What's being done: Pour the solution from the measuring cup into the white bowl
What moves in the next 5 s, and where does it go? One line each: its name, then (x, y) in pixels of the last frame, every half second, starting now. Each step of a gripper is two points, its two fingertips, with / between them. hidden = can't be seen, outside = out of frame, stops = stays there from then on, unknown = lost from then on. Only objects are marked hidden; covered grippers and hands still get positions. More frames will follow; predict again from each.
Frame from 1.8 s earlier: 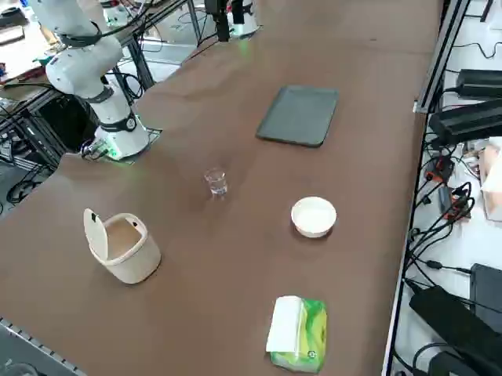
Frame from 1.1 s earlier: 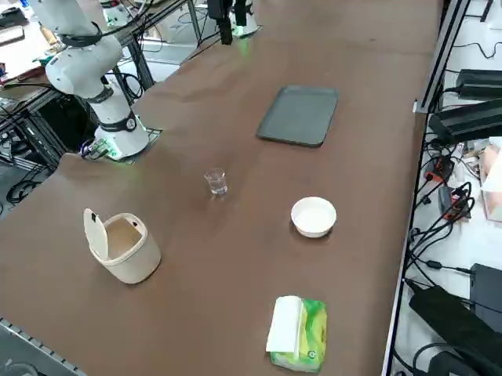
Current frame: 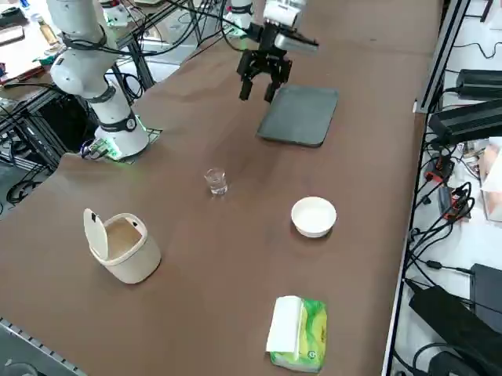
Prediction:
gripper: (243, 100)/(268, 103) (234, 131)/(259, 143) (226, 152)/(248, 170) (222, 155)/(238, 175) (221, 162)/(236, 182) (216, 167)/(230, 187) (212, 171)/(225, 191) (211, 171)/(223, 191) (208, 172)/(219, 191) stops

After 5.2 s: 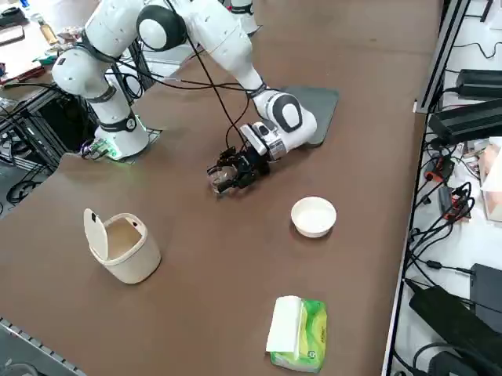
clear measuring cup: (220, 181) (239, 172) (259, 162) (278, 157) (294, 163) (310, 169) (320, 176) (315, 183) stops
gripper: (208, 174)/(217, 189) (219, 170)/(231, 183) (239, 158)/(256, 170) (269, 154)/(291, 163) (297, 150)/(322, 155) (307, 163)/(333, 166) (307, 183)/(333, 185) (302, 188)/(327, 191) stops

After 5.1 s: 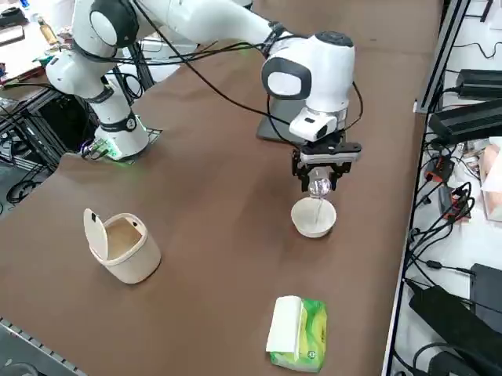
clear measuring cup: (319, 184) (320, 185) (322, 186) (323, 187) (320, 183) (313, 174) (306, 164) (291, 154) (272, 146) (258, 144) (243, 142)
gripper: (305, 190)/(330, 189) (308, 187)/(333, 185) (310, 187)/(336, 185) (313, 187)/(339, 187) (309, 185)/(335, 185) (305, 185)/(331, 183) (295, 179)/(320, 178) (276, 158)/(301, 162) (257, 143)/(280, 150) (241, 141)/(262, 150) (229, 145)/(249, 154)

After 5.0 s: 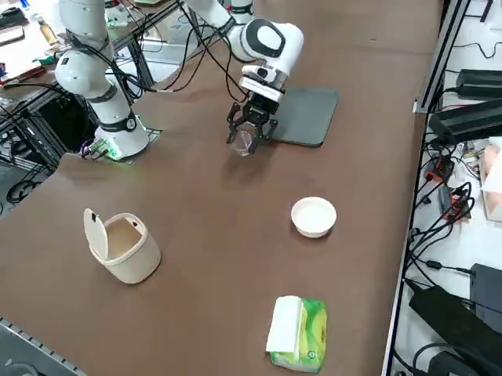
clear measuring cup: (243, 142) (238, 152) (234, 163) (231, 167) (228, 172) (225, 176) (226, 182) stops
gripper: (229, 145)/(249, 154) (224, 156)/(243, 166) (221, 163)/(241, 173) (219, 168)/(239, 178) (218, 171)/(237, 180) (213, 175)/(231, 185) (215, 180)/(233, 189) (214, 186)/(233, 195) (217, 182)/(241, 192) (228, 169)/(251, 179) (238, 141)/(263, 152)

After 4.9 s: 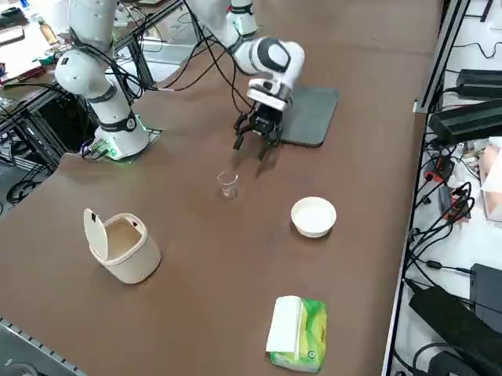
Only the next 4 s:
gripper: (235, 150)/(259, 161) (251, 117)/(278, 126) (260, 114)/(286, 119) (257, 111)/(280, 111) (250, 108)/(271, 101) (242, 99)/(259, 86) (235, 81)/(251, 63) (227, 65)/(245, 46) (213, 49)/(233, 30)

